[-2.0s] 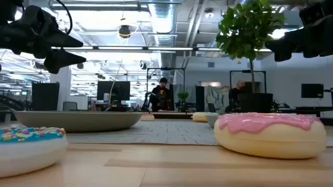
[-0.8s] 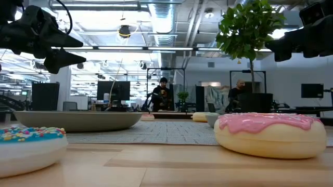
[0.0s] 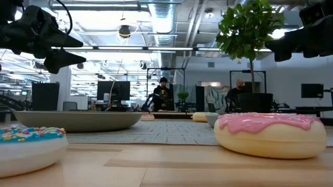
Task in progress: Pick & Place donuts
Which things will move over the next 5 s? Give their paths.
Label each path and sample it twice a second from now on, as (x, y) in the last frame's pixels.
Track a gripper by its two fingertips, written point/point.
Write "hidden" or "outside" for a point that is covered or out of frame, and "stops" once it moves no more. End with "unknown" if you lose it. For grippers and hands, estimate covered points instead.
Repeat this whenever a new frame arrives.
robot's left gripper: (86, 60)/(83, 46) (86, 60)/(83, 46) (86, 60)/(83, 46) (86, 59)/(85, 46) (86, 60)/(88, 39) (86, 61)/(88, 40) (85, 61)/(88, 42) (86, 56)/(88, 42) (85, 61)/(88, 49) stops
robot's right gripper: (282, 39)/(265, 47) (282, 39)/(265, 47) (282, 39)/(265, 47) (282, 39)/(265, 47) (277, 42)/(263, 43) (278, 41)/(263, 41) (277, 31)/(263, 35) (276, 25)/(261, 29) (258, 11)/(242, 17) (255, 22)/(237, 28) (248, 16)/(234, 33)

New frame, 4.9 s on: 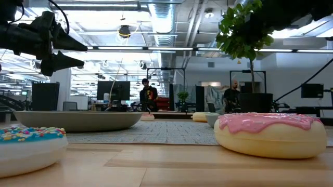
robot's right gripper: (250, 20)/(235, 34) (248, 15)/(235, 33) (247, 16)/(234, 34) (247, 29)/(234, 45) (242, 38)/(232, 48) (224, 60)/(220, 65) (223, 74)/(219, 77) (219, 76)/(217, 77) (217, 78)/(217, 79) (204, 73)/(208, 76) (197, 94)/(207, 96)

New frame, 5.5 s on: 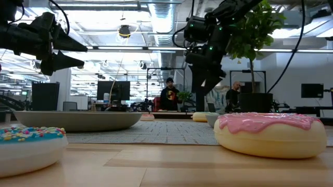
robot's right gripper: (194, 93)/(204, 95) (197, 95)/(207, 95) (200, 96)/(209, 95) (201, 96)/(208, 94) (203, 97)/(210, 95) (202, 97)/(208, 95) (201, 96)/(208, 95) (201, 96)/(213, 99) (199, 95)/(211, 99) (203, 115)/(214, 116) (202, 109)/(212, 111)

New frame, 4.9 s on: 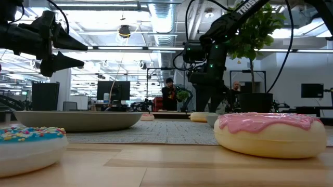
yellow donut with pale green icing: (203, 117) (203, 117) (203, 117) (203, 117) (203, 117) (203, 117) (203, 117) (202, 113) (204, 104) (214, 89) (241, 86)
robot's right gripper: (201, 111)/(211, 112) (195, 103)/(203, 105) (195, 108)/(204, 109) (197, 115)/(205, 116) (194, 114)/(203, 116) (195, 119)/(202, 120) (195, 120)/(202, 120) (198, 119)/(202, 120) (192, 103)/(195, 104) (223, 90)/(222, 91) (244, 85)/(241, 86)

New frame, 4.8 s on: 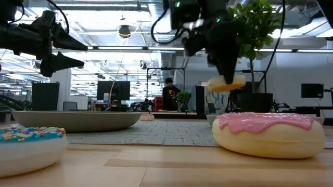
yellow donut with pale green icing: (226, 83) (248, 90) (247, 98) (246, 103) (247, 107) (249, 117) stops
robot's right gripper: (231, 83)/(229, 84) (253, 92)/(250, 92) (253, 101)/(250, 101) (250, 106)/(247, 106) (251, 106)/(248, 107) (254, 106)/(249, 106) (255, 82)/(252, 83) outside outside outside outside

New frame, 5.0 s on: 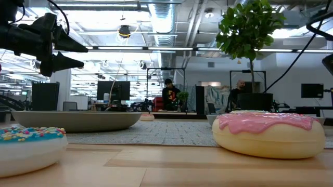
donut with lavender icing: hidden hidden hidden hidden hidden hidden hidden (310, 82) (299, 85) (308, 106) (303, 107)
robot's right gripper: outside outside outside outside outside outside (325, 90)/(320, 92) (308, 90)/(306, 93) (297, 94)/(296, 96) (305, 113)/(303, 114) (294, 114)/(293, 115)

